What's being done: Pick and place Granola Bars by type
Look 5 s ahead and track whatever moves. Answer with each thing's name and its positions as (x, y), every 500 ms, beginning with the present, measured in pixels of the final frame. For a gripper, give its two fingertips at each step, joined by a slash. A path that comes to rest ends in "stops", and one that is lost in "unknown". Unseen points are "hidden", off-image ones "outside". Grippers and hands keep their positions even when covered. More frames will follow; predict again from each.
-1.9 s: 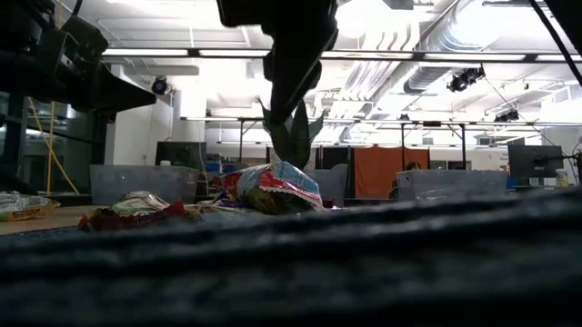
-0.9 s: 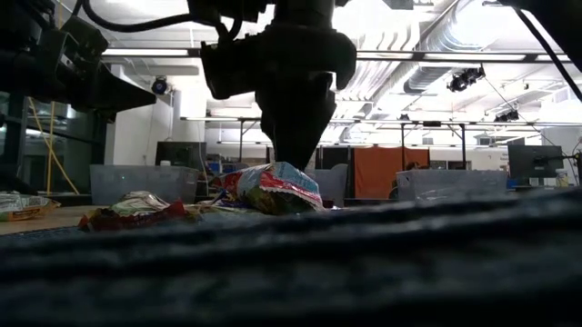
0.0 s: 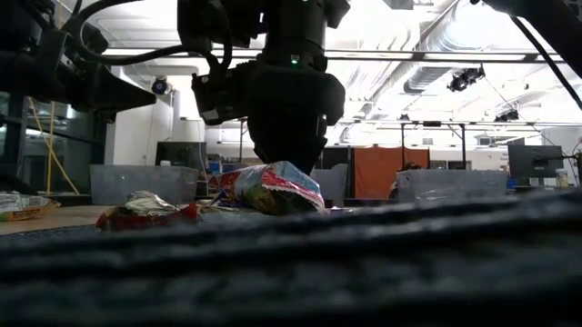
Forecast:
blue granola bar with red ends: (260, 209) (254, 189) (247, 169) (233, 131) (200, 52) (220, 18) (248, 8) (272, 30) (284, 73) (287, 122) (287, 151)
blue granola bar with red ends: (272, 189) (263, 190) (255, 192) (247, 193) (246, 193) stops
robot's right gripper: (278, 223)/(277, 221) (278, 222)/(277, 221) (288, 214)/(287, 214) (251, 141)/(253, 146) (203, 49)/(205, 59) (220, 17)/(222, 24) (255, 12)/(257, 17) (284, 34)/(287, 35) (292, 80)/(294, 79) (296, 130)/(297, 128) (300, 158)/(301, 156)

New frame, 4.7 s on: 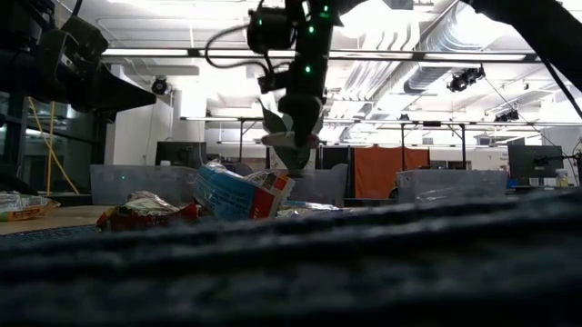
blue granola bar with red ends: (289, 141) (286, 158) (289, 177) (291, 193) stops
robot's right gripper: (300, 145)/(301, 143) (298, 162)/(299, 161) (298, 168)/(300, 167) (292, 166)/(297, 166) (230, 103)/(234, 110) outside outside outside outside outside (35, 185)/(46, 173)

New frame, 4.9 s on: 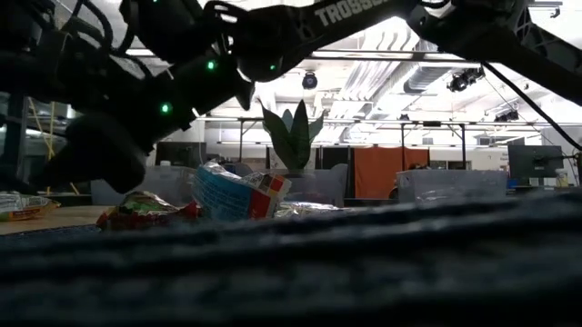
blue granola bar with red ends: (239, 195) (239, 199) (227, 204) (218, 206) stops
light blue and purple granola bar: (291, 218) (291, 220) (276, 221) (264, 222) stops
purple foil granola bar: hidden (296, 213) (283, 211) (274, 211) stops
dark round woven placemat: (300, 247) (299, 251) (288, 255) (282, 256) stops
robot's right gripper: (32, 178)/(44, 167) (30, 192)/(43, 178) (35, 195)/(50, 181) (58, 199)/(73, 186) (28, 158)/(48, 148) (65, 99)/(82, 98) (204, 112)/(211, 116) (312, 138)/(312, 142) (328, 63)/(330, 75) (369, 6)/(366, 29) outside

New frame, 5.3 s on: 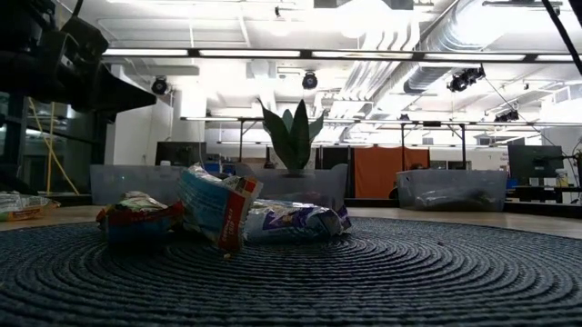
blue granola bar with red ends: (218, 206) (218, 206) (218, 206) (218, 206) (218, 206) (216, 206) (219, 209) (204, 140) (209, 9) (263, 10) (271, 50)
robot's right gripper: outside (185, 49)/(224, 76) (180, 92)/(223, 112) (167, 129)/(228, 150) (162, 173)/(224, 186) (161, 196)/(215, 206) (176, 200)/(200, 204) (176, 156)/(188, 161) (183, 5)/(190, 12) outside (253, 22)/(254, 19)

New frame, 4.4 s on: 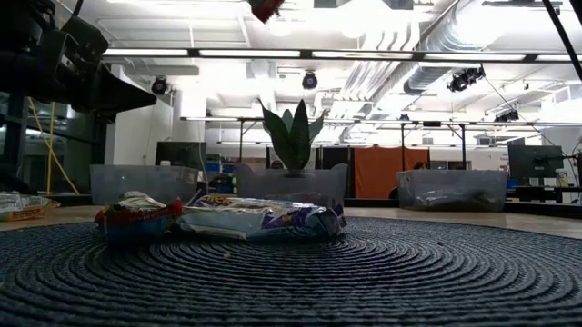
blue granola bar with red ends: (261, 2) (269, 42) (277, 83) (281, 111) (283, 131) (286, 151) (286, 166) (284, 179) (284, 186) stops
robot's right gripper: outside (244, 10)/(245, 7) (268, 77)/(269, 75) (273, 131)/(272, 129) (281, 160)/(280, 159) (281, 163)/(280, 161) (281, 166)/(280, 164) (281, 168)/(281, 166) (281, 167)/(282, 165) (260, 137)/(266, 142) (242, 89)/(250, 112)

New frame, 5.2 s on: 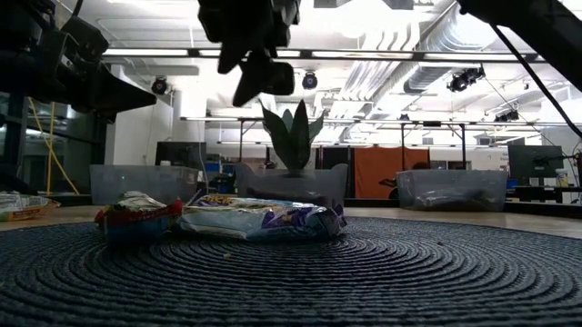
robot's right gripper: (225, 73)/(237, 100) (202, 4)/(223, 56) outside/(172, 30) (81, 116)/(144, 156) (99, 140)/(151, 171) (100, 143)/(165, 179) (115, 155)/(175, 184) (103, 181)/(163, 212) (101, 176)/(160, 208) (86, 187)/(144, 218) (85, 201)/(137, 227)

